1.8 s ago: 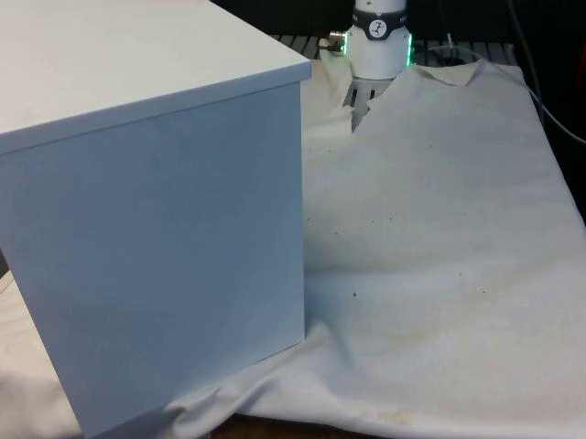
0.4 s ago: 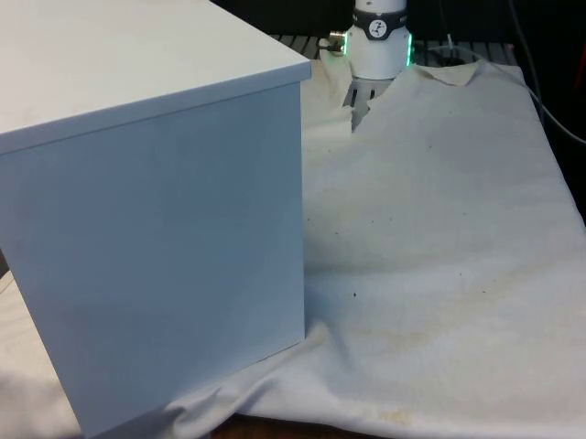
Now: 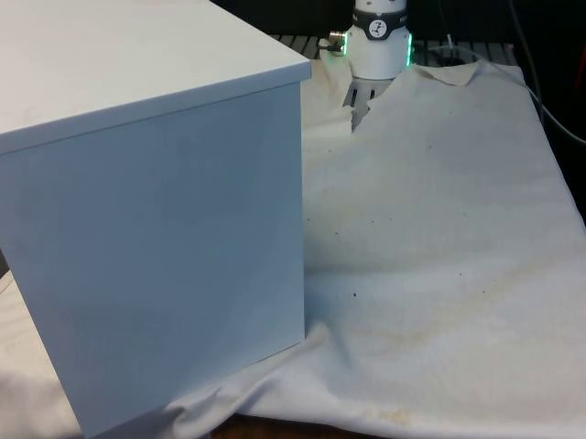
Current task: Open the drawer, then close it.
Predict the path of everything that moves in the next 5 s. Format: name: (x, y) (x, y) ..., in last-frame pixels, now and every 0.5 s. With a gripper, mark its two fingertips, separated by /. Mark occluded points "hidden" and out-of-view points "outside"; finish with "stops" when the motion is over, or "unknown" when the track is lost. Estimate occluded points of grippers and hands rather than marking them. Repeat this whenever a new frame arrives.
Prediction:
black robot gripper: outside (377, 7)/(328, 0) (369, 17)/(320, 0) (356, 28)/(307, 8) (341, 38)/(294, 16) (321, 45)/(275, 21) (308, 59)/(262, 33) (298, 81)/(253, 49) (285, 85)/(249, 59) (268, 78)/(250, 64) (257, 74)/(250, 68)

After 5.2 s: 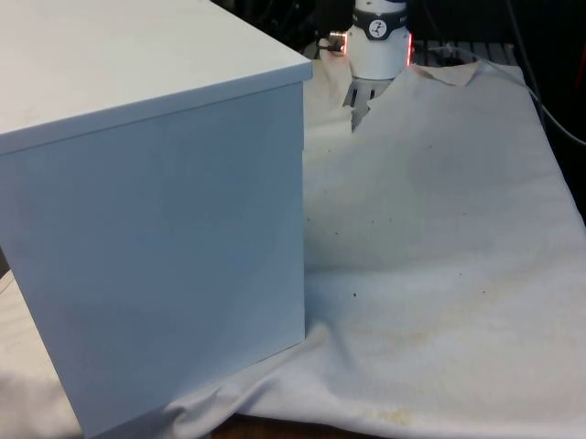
white drawer: (170, 91) (185, 88) (201, 84) (220, 80) (238, 76) (263, 71) (287, 67) (301, 67) (295, 81) stops
black robot gripper: (256, 73)/(250, 68) (270, 70)/(264, 65) (285, 68)/(278, 62) (302, 64)/(296, 58) (318, 60)/(312, 55) (339, 55)/(332, 49) (359, 50)/(353, 45) (373, 50)/(365, 45) (375, 66)/(349, 49) (399, 70)/(356, 42) (420, 87)/(379, 58)

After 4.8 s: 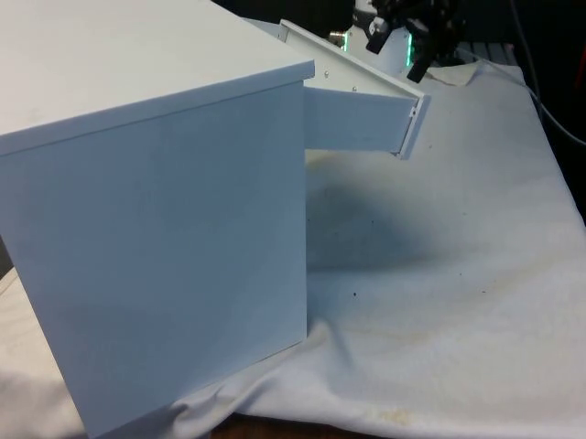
white drawer: (292, 83) (292, 83) (292, 83) (292, 83) (292, 83) (292, 83) (292, 83) (289, 82) (285, 81) (274, 81) (253, 82)
black robot gripper: (413, 80)/(372, 50) (431, 98)/(391, 70) (417, 92)/(399, 80) (399, 83)/(392, 78) (380, 70)/(373, 66) (363, 61)/(357, 56) (388, 61)/(381, 55) (372, 62)/(365, 56) (356, 62)/(349, 56) (338, 60)/(331, 55) (316, 56)/(310, 50)

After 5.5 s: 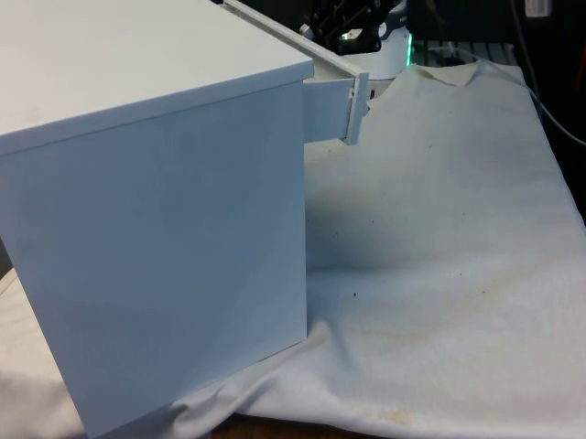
white drawer: (232, 82) (200, 84) (180, 87) (172, 89) hidden hidden hidden hidden hidden hidden hidden
black robot gripper: (295, 51)/(289, 46) (268, 48)/(262, 42) (250, 47)/(245, 41) (242, 47)/(236, 42) (238, 49)/(233, 44) (254, 37)/(248, 33) (281, 32)/(277, 27) (304, 26)/(299, 21) (327, 26)/(323, 22) (349, 30)/(345, 25) (362, 44)/(357, 39)

